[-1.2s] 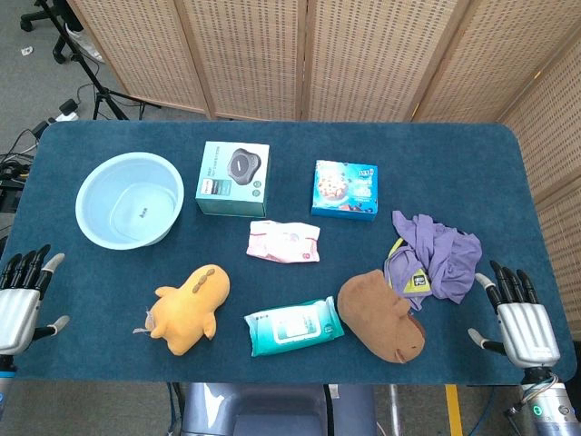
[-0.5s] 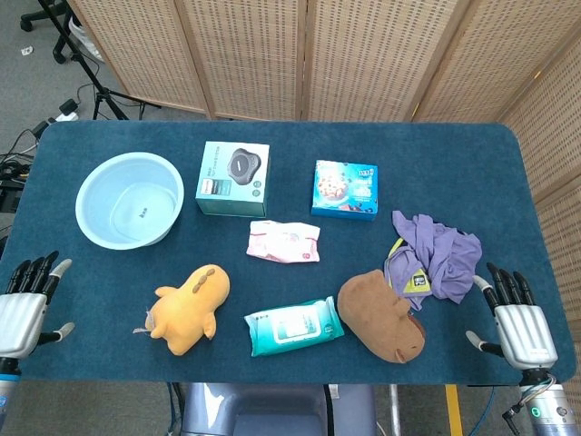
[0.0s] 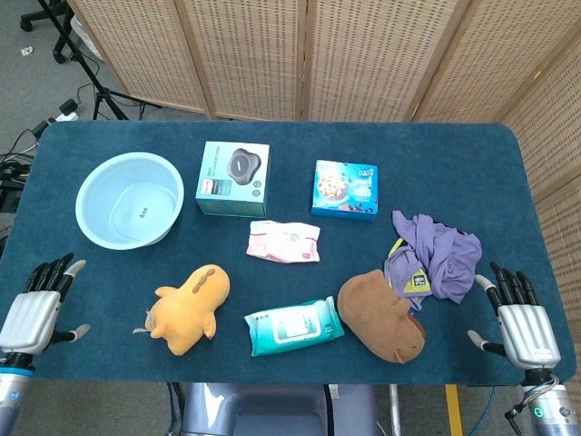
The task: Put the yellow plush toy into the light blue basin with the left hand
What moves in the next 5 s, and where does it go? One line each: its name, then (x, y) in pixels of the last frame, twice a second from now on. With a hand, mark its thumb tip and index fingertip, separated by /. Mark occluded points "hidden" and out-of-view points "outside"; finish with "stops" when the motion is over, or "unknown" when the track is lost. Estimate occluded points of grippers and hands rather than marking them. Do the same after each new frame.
yellow plush toy: (188, 309) (188, 309) (188, 309) (188, 309) (189, 308) (190, 299) (191, 275) (164, 223) (132, 185) (130, 189) (135, 202)
left robot hand: (88, 327)/(84, 263) (129, 312)/(119, 246) (168, 305)/(160, 240) (197, 313)/(193, 251) (208, 313)/(205, 260) (203, 299)/(202, 258) (204, 274)/(201, 233) (176, 224)/(171, 178) (143, 190)/(139, 142) (135, 193)/(129, 139) (133, 204)/(124, 142)
right robot hand: (469, 332)/(477, 276) (463, 334)/(470, 278) (462, 334)/(468, 279) (462, 335)/(468, 279) (460, 336)/(466, 279) (459, 337)/(463, 280) (457, 338)/(461, 282) (455, 340)/(457, 283) (453, 340)/(455, 283) stops

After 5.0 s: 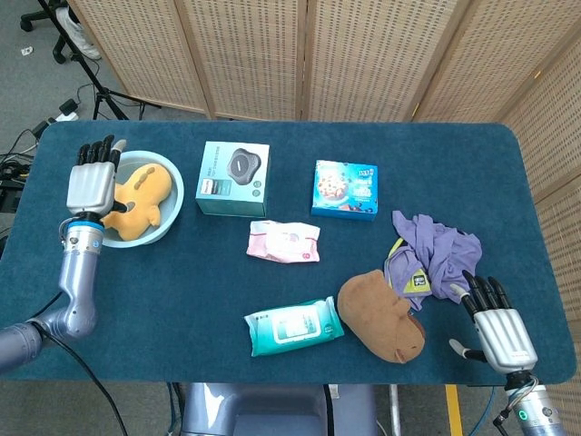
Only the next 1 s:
left robot hand: (133, 204)/(124, 142) (143, 230)/(127, 166) (103, 312)/(99, 249)

